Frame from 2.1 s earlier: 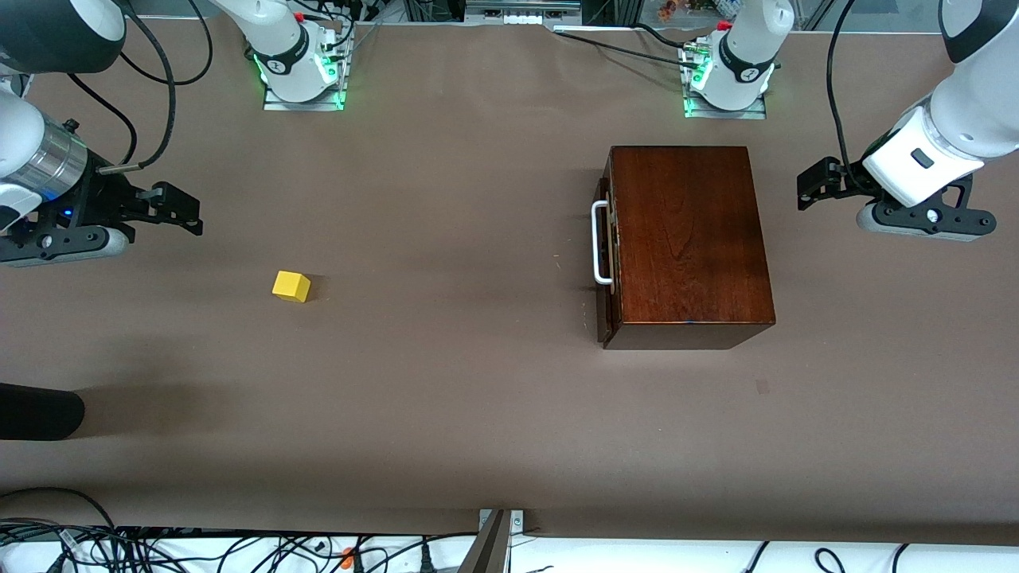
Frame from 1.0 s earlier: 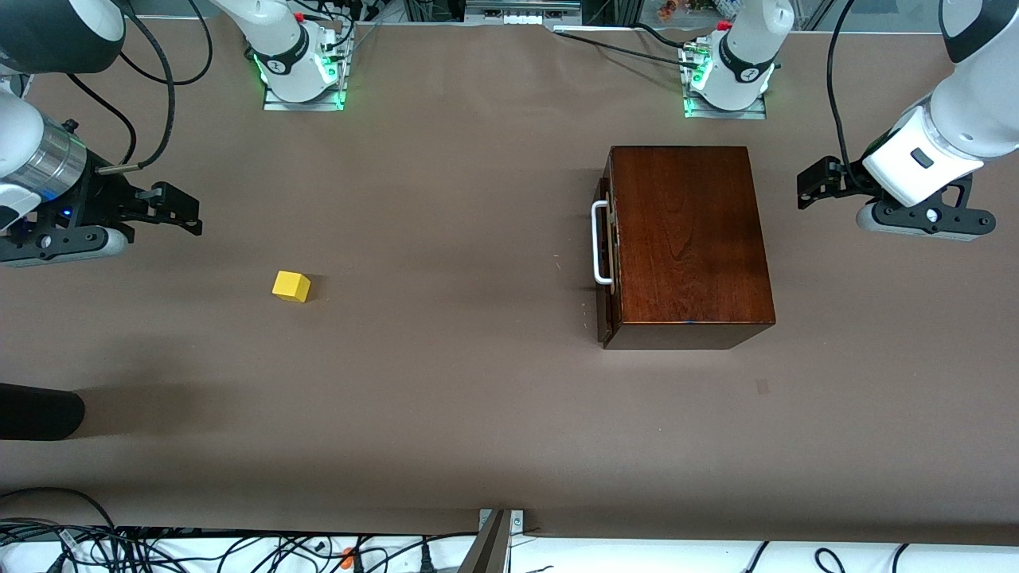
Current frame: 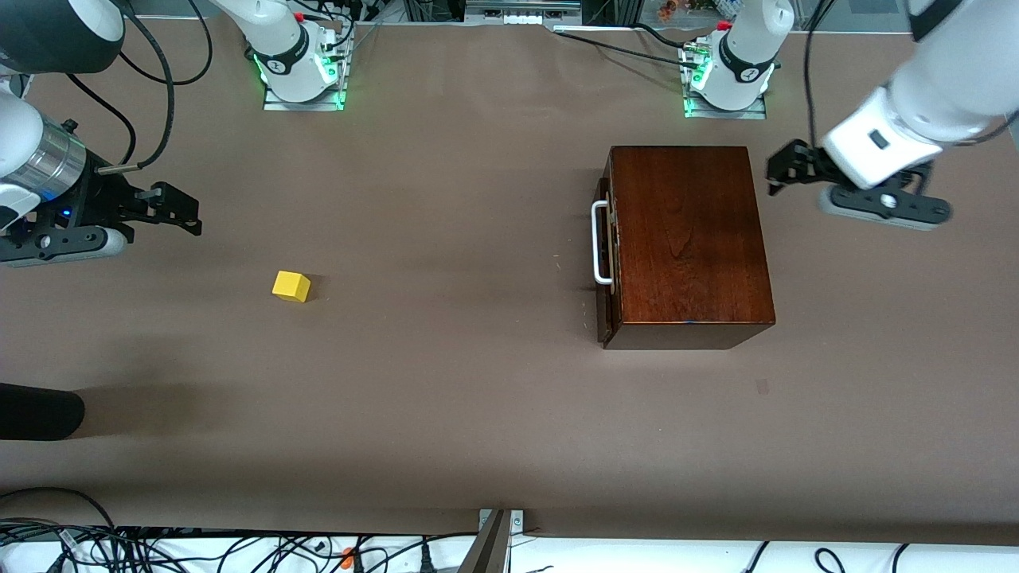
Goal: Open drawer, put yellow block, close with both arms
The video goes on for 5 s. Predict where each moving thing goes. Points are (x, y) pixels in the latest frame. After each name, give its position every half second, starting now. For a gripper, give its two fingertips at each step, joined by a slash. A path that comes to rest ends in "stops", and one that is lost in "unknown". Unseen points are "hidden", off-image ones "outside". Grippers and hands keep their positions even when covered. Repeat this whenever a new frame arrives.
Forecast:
wooden drawer with white handle: (677, 244) (677, 244) (677, 244) (677, 244) (677, 244) (677, 244) (672, 244) (662, 244) (634, 244) (619, 244) (619, 244)
robot's left gripper: (773, 189)/(836, 201) (648, 193)/(705, 206) (567, 219)/(618, 226) (561, 236)/(608, 240) (564, 240)/(609, 243) (559, 245)/(603, 246) (548, 249)/(592, 249) (540, 250)/(584, 249) (508, 250)/(552, 248) (493, 245)/(538, 243) (523, 228)/(572, 227)

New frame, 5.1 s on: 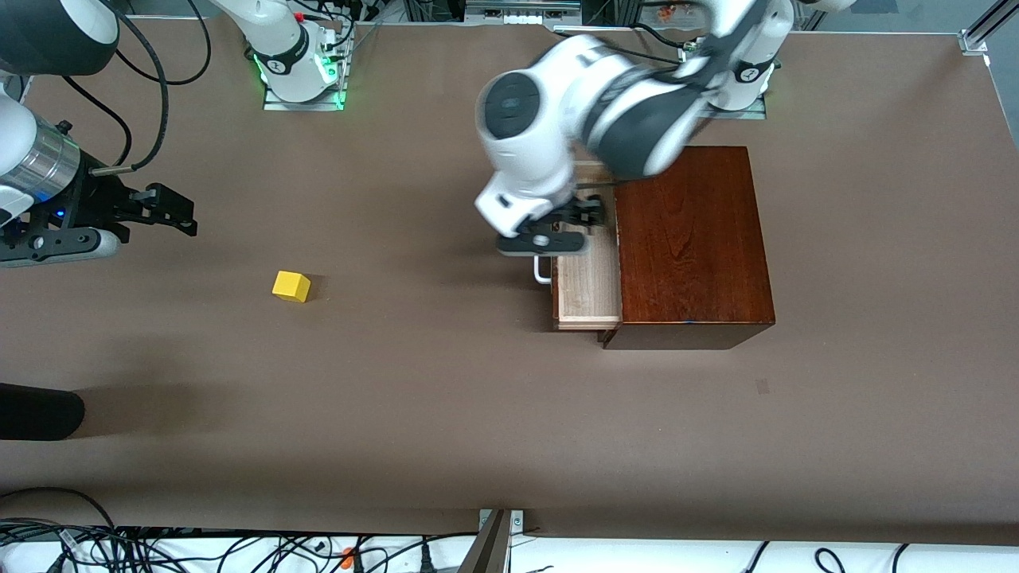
yellow block: (291, 286) (291, 286) (291, 286) (291, 286) (291, 286) (298, 287) (308, 288) (330, 285) (438, 255) (519, 231) (572, 212)
robot's left gripper: (535, 229)/(586, 228) (681, 247)/(745, 247) (777, 243)/(844, 249) (811, 221)/(875, 225) (810, 212)/(873, 217) stops
robot's right gripper: (130, 236)/(192, 230) (145, 246)/(205, 240) (176, 267)/(231, 262) (230, 288)/(276, 288) (253, 282)/(295, 283) (266, 284)/(305, 285) (277, 285)/(301, 286) (310, 287)/(334, 282) (401, 261)/(427, 245) (527, 227)/(545, 206) (577, 213)/(586, 192)

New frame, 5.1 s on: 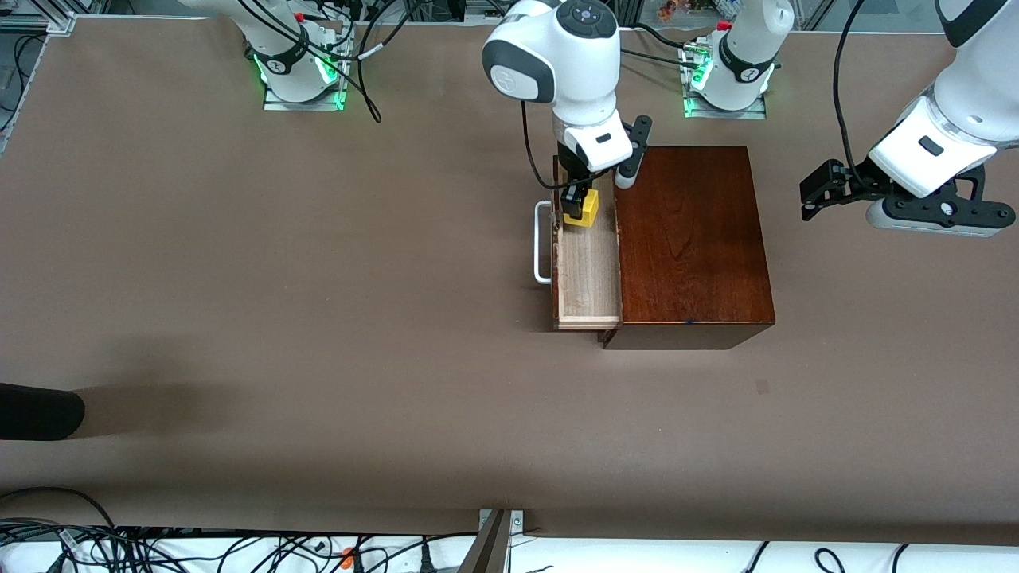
robot's left gripper: (806, 214)/(871, 221) (806, 214)/(871, 221) (806, 214)/(872, 221) (806, 214)/(872, 221) (793, 219)/(857, 226) (779, 201)/(838, 210) (708, 209)/(749, 244) (608, 199)/(624, 250) (535, 184)/(533, 233) (524, 201)/(515, 244) (530, 216)/(520, 258)
robot's right gripper: (577, 215)/(585, 194) (577, 219)/(583, 197) (578, 222)/(582, 200) (577, 235)/(580, 213) (576, 243)/(581, 207) (544, 267)/(567, 222) (372, 329)/(414, 281) (253, 302)/(308, 257) (171, 260)/(232, 225) (142, 229)/(201, 209) (145, 223)/(206, 213)

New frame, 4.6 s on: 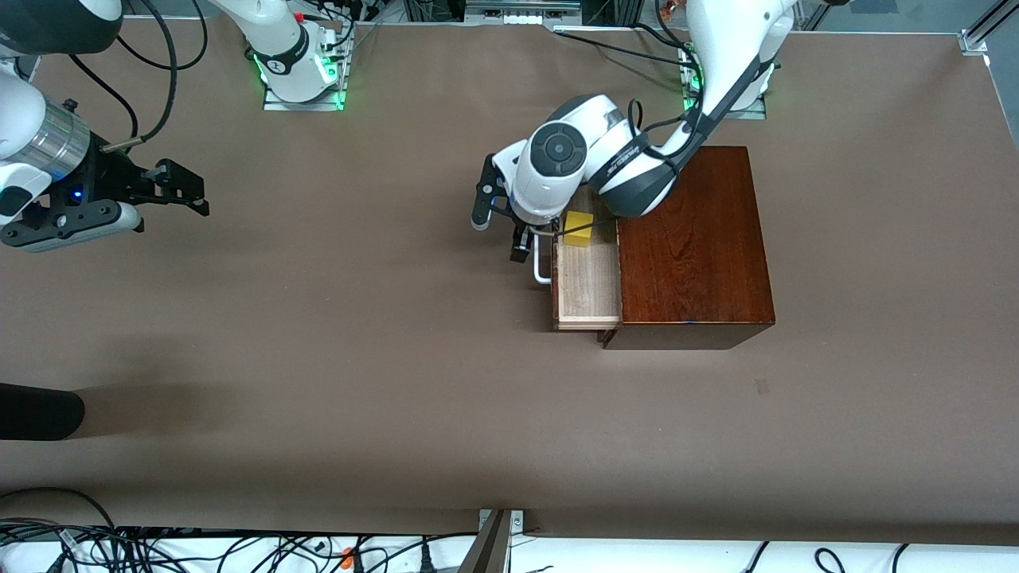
yellow block: (578, 228) (583, 228) (602, 228) hidden hidden hidden hidden hidden hidden hidden hidden
wooden drawer with white handle: (619, 244) (625, 244) (645, 244) (656, 244) (666, 244) (675, 244) stops
robot's left gripper: (526, 209)/(517, 251) (533, 217)/(524, 259) (556, 218)/(548, 261) (587, 232)/(582, 276) (592, 233)/(587, 277) (578, 211)/(584, 258) (629, 192)/(665, 234) (749, 220)/(809, 248) (814, 217)/(878, 224) stops
robot's right gripper: (144, 226)/(203, 210) (143, 222)/(205, 212) (125, 216)/(189, 207) stops

